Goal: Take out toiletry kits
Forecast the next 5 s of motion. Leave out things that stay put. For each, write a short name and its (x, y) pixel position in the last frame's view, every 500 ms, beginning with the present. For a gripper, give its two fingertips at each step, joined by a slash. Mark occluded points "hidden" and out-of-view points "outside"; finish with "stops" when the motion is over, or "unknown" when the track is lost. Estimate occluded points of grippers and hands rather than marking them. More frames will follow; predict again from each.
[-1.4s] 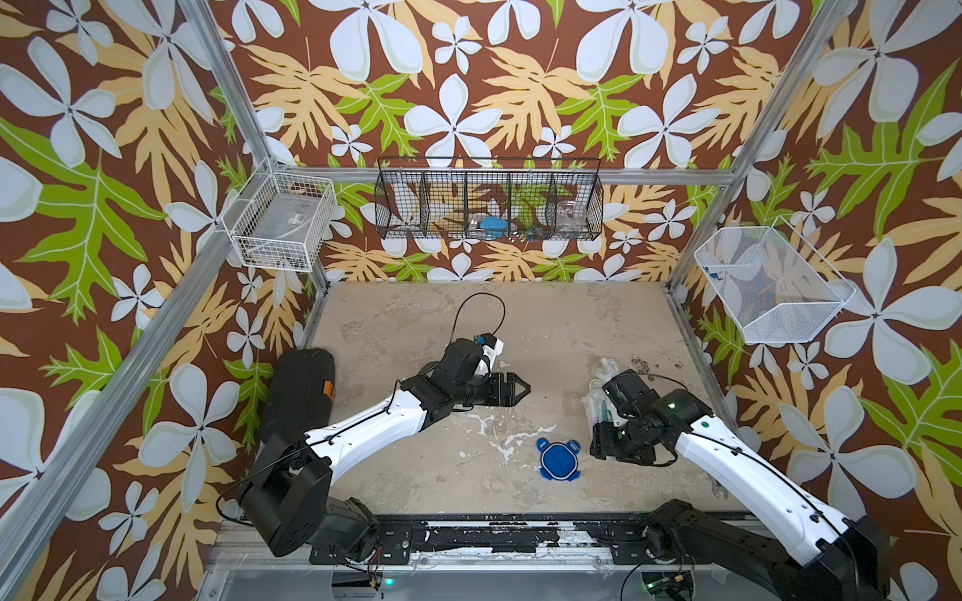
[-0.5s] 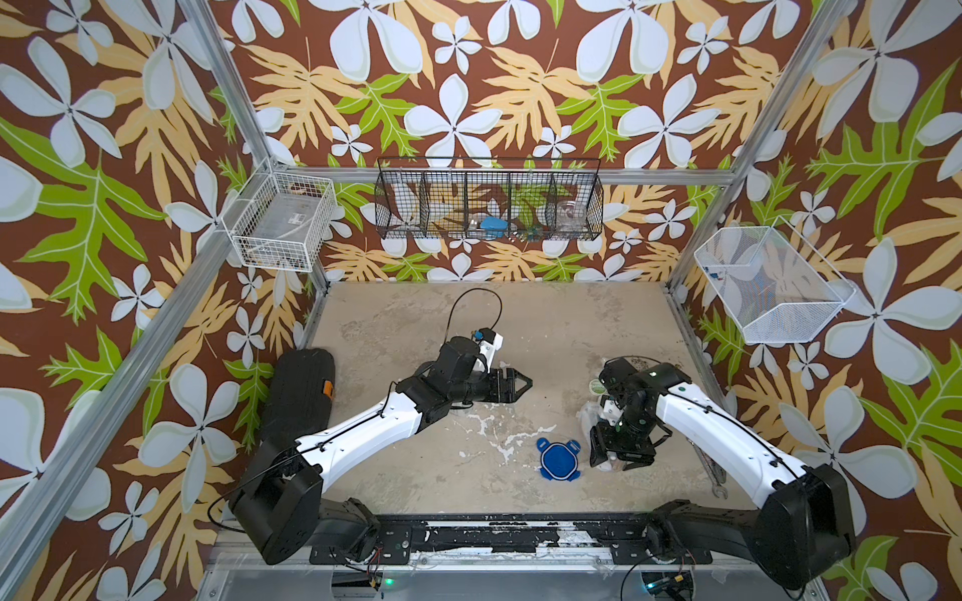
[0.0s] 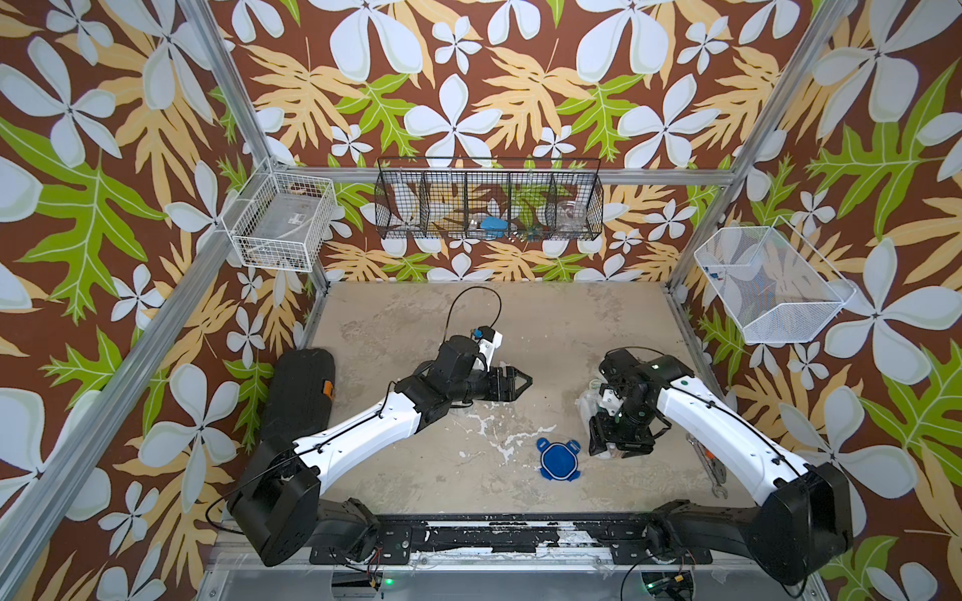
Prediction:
clear lidless container: (597, 421) (592, 421) (587, 421) (582, 418) (580, 417) (578, 417) (586, 413) (578, 416) (580, 413) (577, 417) (573, 421)
robot's left gripper: (507, 380)/(531, 381) (508, 379)/(532, 379) (507, 380)/(531, 380) (521, 388)/(545, 390) (537, 389)/(562, 392) (527, 381)/(553, 384) (504, 383)/(532, 386) (499, 390)/(526, 394) (535, 389)/(556, 393) (552, 418)/(557, 418) (550, 426)/(555, 426)
robot's right gripper: (592, 455)/(620, 458) (597, 467)/(627, 470) (577, 444)/(616, 439) (579, 434)/(609, 438) (565, 434)/(594, 439) (561, 410)/(585, 412) (578, 414)/(601, 406) (557, 423)/(593, 408) (598, 410)/(612, 414) (588, 405)/(601, 410) (565, 407)/(578, 410)

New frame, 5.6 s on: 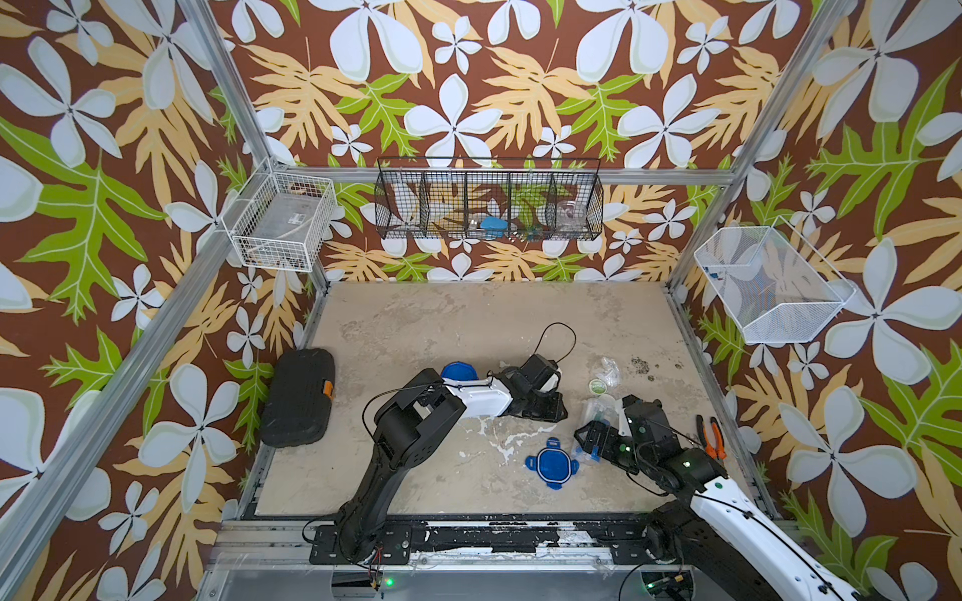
clear lidless container: (595, 425) (591, 425) (591, 427) (592, 430) (592, 429) (593, 425) (600, 442) (588, 402) (586, 394) (556, 394) (518, 395)
blue travel toothbrush: (595, 440) (594, 433) hidden hidden hidden hidden hidden hidden (559, 386) hidden hidden
green and white toothpaste tube: hidden (586, 421) hidden hidden hidden hidden hidden (586, 388) (562, 361) (556, 355) (555, 355)
robot's left gripper: (560, 415)/(566, 416) (559, 417)/(565, 417) (557, 418)/(564, 418) (558, 410)/(567, 411) (560, 388)/(570, 389) (525, 364)/(539, 366) (513, 370)/(528, 372) (511, 371)/(527, 373) (513, 367)/(528, 369) (505, 360)/(522, 361) (460, 359)/(477, 356)
robot's right gripper: (575, 435)/(606, 450) (570, 449)/(604, 464) (573, 452)/(602, 461) (571, 453)/(604, 459) (577, 451)/(605, 456) (582, 467)/(608, 477) (587, 465)/(614, 475) (586, 442)/(615, 445) (584, 454)/(613, 453) (569, 430)/(597, 429) (478, 418)/(500, 416)

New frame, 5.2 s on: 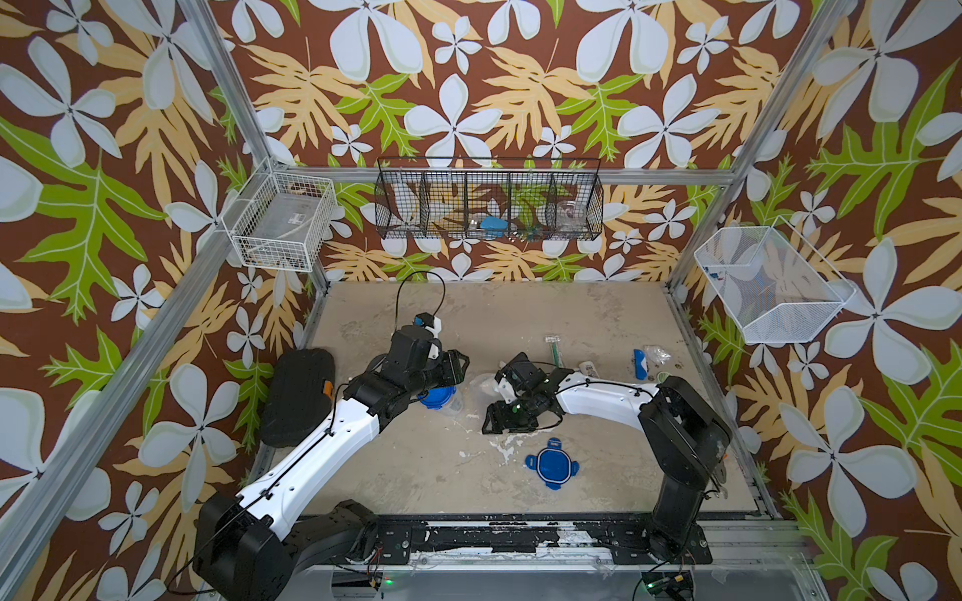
clear lidless container: (501, 395) (530, 382) (560, 373) stops
clear container with blue lid: (440, 398) (470, 389) (494, 383) (493, 385) (509, 383) (525, 382) (534, 381) (523, 376) (501, 392) (487, 406) (481, 413)
robot's left gripper: (451, 363)/(469, 360) (448, 369)/(466, 366) (448, 373)/(468, 370) (459, 367)/(476, 363) (477, 388)/(492, 385) (485, 386)/(499, 382) (467, 368)/(483, 364) (450, 373)/(467, 369) (441, 379)/(458, 375) (448, 385)/(463, 379) (441, 379)/(457, 372)
robot's right gripper: (484, 431)/(505, 431) (532, 412)/(553, 419) (546, 389)/(577, 394) (496, 376)/(527, 388) (488, 383)/(518, 400) (507, 383)/(531, 389) (522, 376)/(544, 376) (516, 370)/(538, 368) (485, 395)/(507, 388) (477, 412)/(510, 398) (454, 389)/(487, 377)

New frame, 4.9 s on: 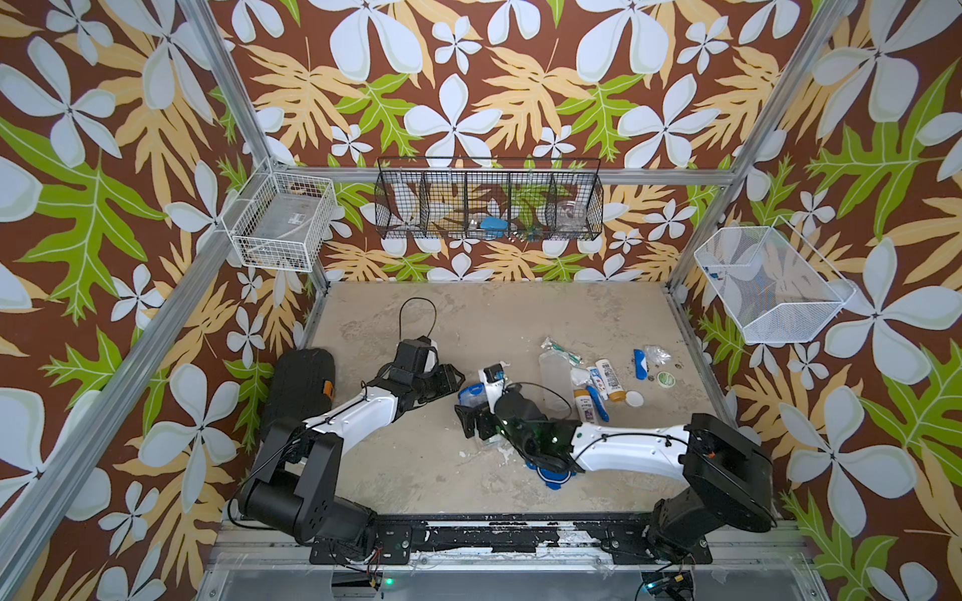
clear container with blue lid: (481, 412) (480, 415) (482, 406) (490, 392) (489, 390) (478, 398) (474, 409) stops
robot's left gripper: (448, 384)/(463, 378) (431, 381)/(447, 374) (430, 387)/(447, 379) (427, 365)/(444, 356) (423, 369)/(438, 359) (431, 382)/(443, 373) (431, 379)/(445, 368) (444, 365)/(463, 358) (452, 382)/(472, 380) (456, 395)/(475, 394) (457, 394)/(478, 392)
robot's right gripper: (457, 406)/(491, 391) (460, 402)/(491, 388) (463, 415)/(483, 405) (481, 387)/(502, 376) (460, 381)/(481, 369) (457, 397)/(482, 378) (461, 418)/(492, 393) (508, 380)/(518, 379) (491, 384)/(502, 387) (487, 388)/(506, 389) (510, 393)/(528, 397)

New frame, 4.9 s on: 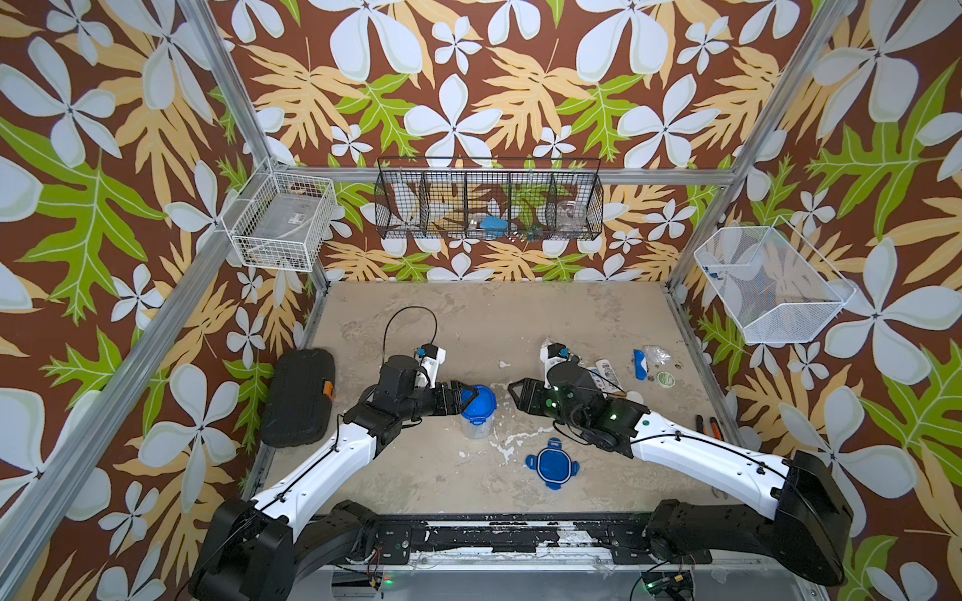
robot's left gripper: (457, 393)/(477, 392) (456, 402)/(476, 400) (456, 399)/(476, 397) (456, 394)/(477, 393) (455, 402)/(475, 401) (454, 404)/(474, 402) (456, 404)/(476, 401) (457, 403)/(475, 401) (464, 398)/(481, 398) (467, 395)/(491, 394) (472, 402)/(496, 400)
robot's right gripper: (509, 387)/(527, 391) (492, 398)/(510, 400) (488, 386)/(505, 388) (506, 402)/(524, 408) (484, 400)/(492, 407) (484, 386)/(495, 396) (487, 386)/(491, 399) (486, 385)/(488, 393) (493, 379)/(494, 386) (499, 379)/(502, 390) (500, 382)/(501, 389)

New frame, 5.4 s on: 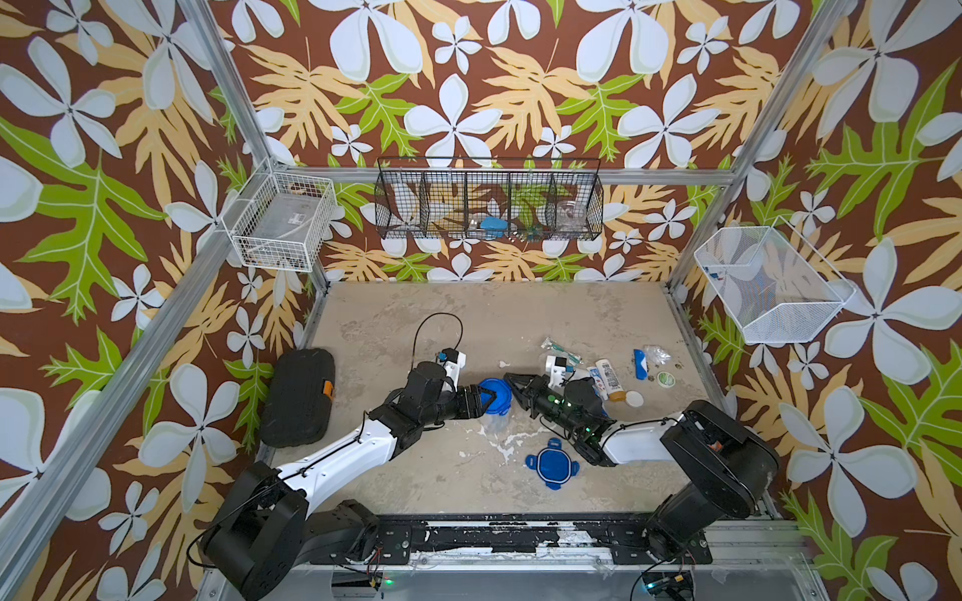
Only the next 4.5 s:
robot's left gripper: (474, 402)/(493, 400) (471, 395)/(497, 392) (473, 381)/(501, 379) (471, 387)/(499, 386) (469, 386)/(498, 386) (466, 386)/(492, 386) (466, 389)/(490, 389) (469, 386)/(491, 387) (471, 383)/(492, 385) (467, 367)/(497, 368)
robot's right gripper: (505, 375)/(505, 378) (508, 354)/(516, 363) (530, 382)/(546, 388) (505, 369)/(521, 371) (478, 356)/(494, 356) (503, 360)/(513, 367) (493, 367)/(497, 377) (497, 365)/(498, 370) (498, 358)/(499, 361) (514, 357)/(525, 363)

